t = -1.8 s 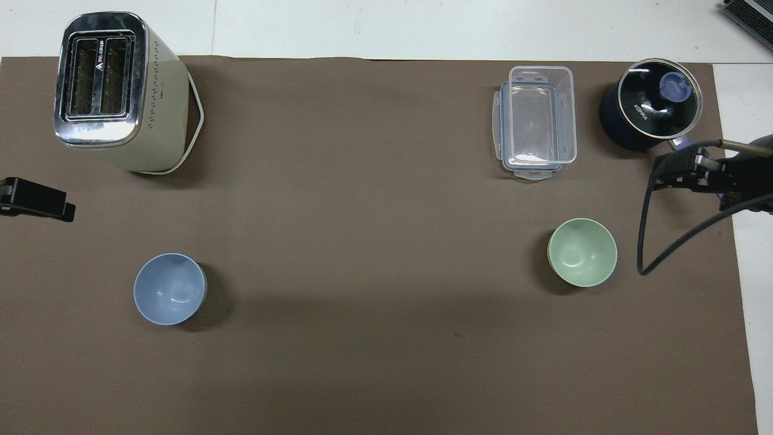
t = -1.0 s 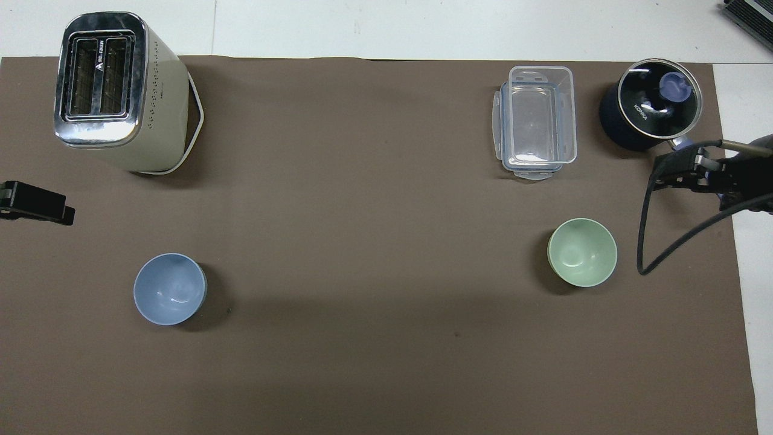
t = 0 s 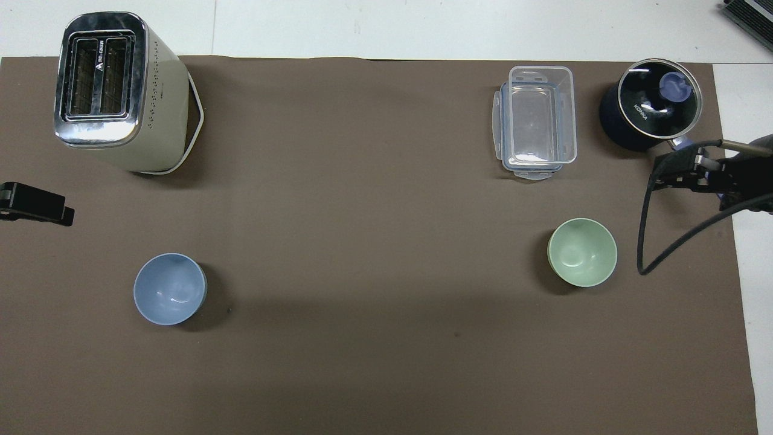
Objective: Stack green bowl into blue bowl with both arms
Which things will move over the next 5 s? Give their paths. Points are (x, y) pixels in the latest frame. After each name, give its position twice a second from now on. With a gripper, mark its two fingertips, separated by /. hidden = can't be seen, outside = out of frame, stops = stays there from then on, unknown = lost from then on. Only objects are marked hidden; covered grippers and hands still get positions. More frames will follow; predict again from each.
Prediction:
robot's left gripper: (63, 216)/outside (65, 216)/outside (65, 216)/outside (62, 234)/outside (94, 249)/(40, 242) (129, 271)/(81, 264) (145, 292)/(99, 285) (161, 301)/(118, 295) (150, 301)/(145, 300) (143, 293)/(140, 293) (137, 277)/(134, 277)

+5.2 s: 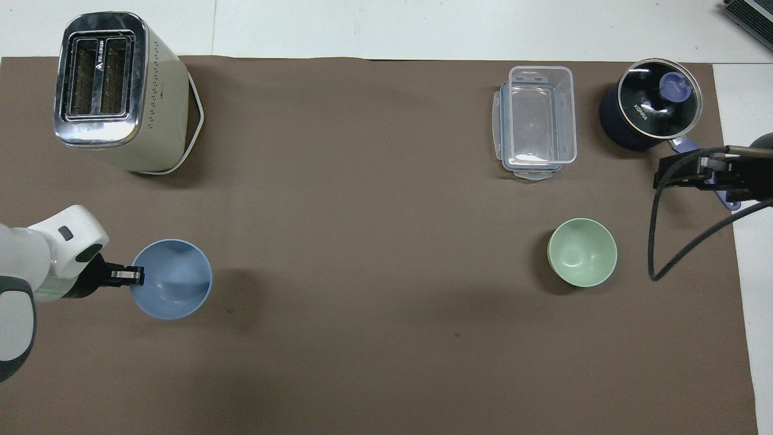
blue bowl: (172, 279) (258, 258) (311, 260) (360, 274) (383, 289) stops
green bowl: (582, 253) (582, 253) (582, 253) (582, 253) (582, 253) (582, 253) (582, 253) (582, 253) (581, 254) (578, 257) (554, 262)
robot's left gripper: (161, 267)/(158, 267) (228, 258)/(226, 259) (296, 269)/(294, 269) (344, 286)/(341, 287) (363, 293)/(343, 296) (349, 251)/(305, 262) (265, 211)/(218, 219) (168, 188)/(114, 189) (129, 187)/(66, 187) (115, 183)/(48, 183) (115, 183)/(48, 184)
robot's right gripper: (729, 191)/(659, 179) (738, 187)/(670, 177) (739, 201)/(679, 194) (690, 209)/(639, 203) (681, 212)/(631, 208) (678, 215)/(628, 210) (661, 229)/(614, 225) (641, 246)/(598, 245) (624, 255)/(599, 258) (609, 254)/(607, 255) (589, 259)/(587, 259)

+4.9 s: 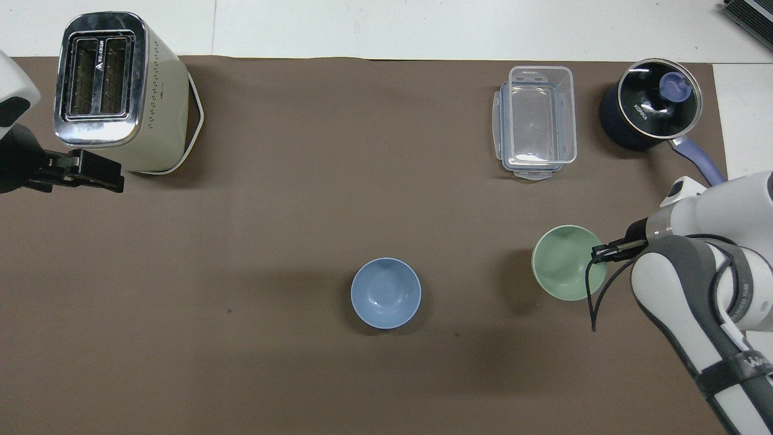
green bowl: (570, 262) (477, 262) (439, 269) (391, 280) (388, 289) stops
robot's right gripper: (598, 258)/(596, 258) (509, 259)/(507, 260) (441, 277)/(438, 277) (419, 289)/(417, 289) (423, 301)/(421, 300) (418, 299)/(416, 298) (422, 304)/(409, 301) (472, 281)/(436, 274) (595, 244)/(549, 240) (682, 205)/(619, 203) (738, 179)/(666, 173)

